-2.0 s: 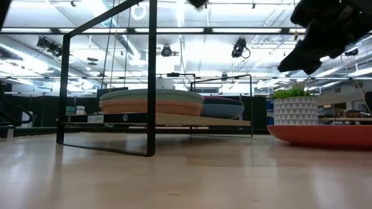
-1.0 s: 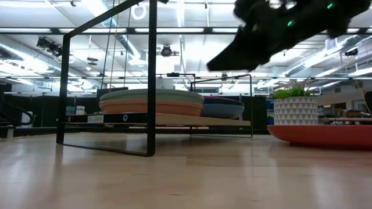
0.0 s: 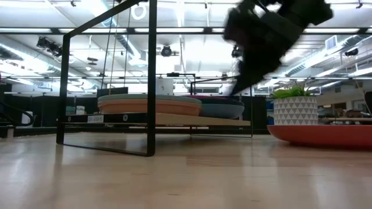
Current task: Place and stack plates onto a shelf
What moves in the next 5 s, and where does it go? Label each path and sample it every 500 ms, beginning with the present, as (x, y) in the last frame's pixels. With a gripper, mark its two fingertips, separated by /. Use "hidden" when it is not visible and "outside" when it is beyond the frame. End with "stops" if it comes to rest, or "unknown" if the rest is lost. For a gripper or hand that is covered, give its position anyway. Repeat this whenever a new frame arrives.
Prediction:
red plate: (340, 136) (342, 136) (343, 136) (317, 122) (275, 114) (234, 107) (203, 100) (211, 98) stops
robot's right gripper: (228, 98)/(227, 100) (290, 120)/(288, 120) (318, 144)/(315, 141) (317, 119)/(317, 119) (239, 56)/(239, 56) (197, 75)/(197, 75) (204, 105)/(204, 105) (208, 99)/(208, 99) (226, 80)/(226, 79) (295, 109)/(293, 105) (311, 131)/(312, 129)

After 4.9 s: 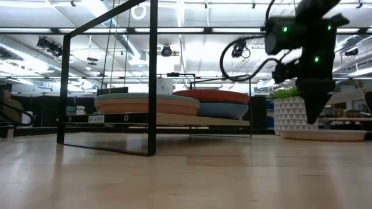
beige plate: (323, 135) (325, 134) (301, 99) (236, 60) (161, 69) (150, 88) (151, 92) (151, 92) (151, 94) (151, 96) (151, 97)
robot's right gripper: (309, 125)/(310, 122) (317, 139)/(318, 139) (310, 91)/(310, 91) (250, 50)/(250, 50) (193, 72)/(192, 72) (189, 96)/(186, 96) (185, 79)/(175, 74) (181, 88)/(174, 83) (180, 87)/(174, 81) (204, 48)/(195, 49) (367, 77)/(332, 81)

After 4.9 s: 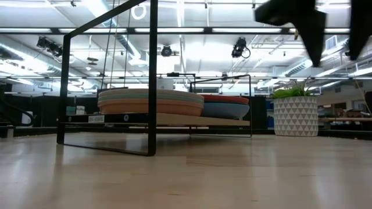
light peach plate: hidden hidden hidden (320, 90) (209, 65) (168, 80) (154, 91) stops
robot's left gripper: outside outside outside outside outside outside outside outside outside (80, 2)/(80, 2) (76, 19)/(76, 19)
robot's right gripper: (347, 67)/(315, 72) outside outside (293, 90)/(293, 90) (227, 60)/(227, 60) (188, 82)/(189, 82) (177, 81)/(179, 83) (174, 56)/(174, 58) (181, 65)/(181, 66) (212, 44)/(212, 46) (255, 46)/(255, 49)

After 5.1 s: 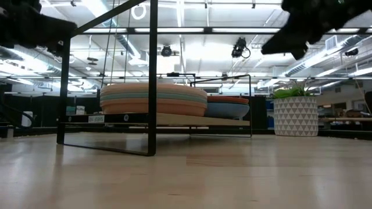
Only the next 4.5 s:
robot's left gripper: (76, 25)/(76, 25) (76, 33)/(76, 33) stops
robot's right gripper: (261, 50)/(261, 52) (278, 54)/(277, 56) (280, 60)/(280, 62) (280, 56)/(280, 57) stops

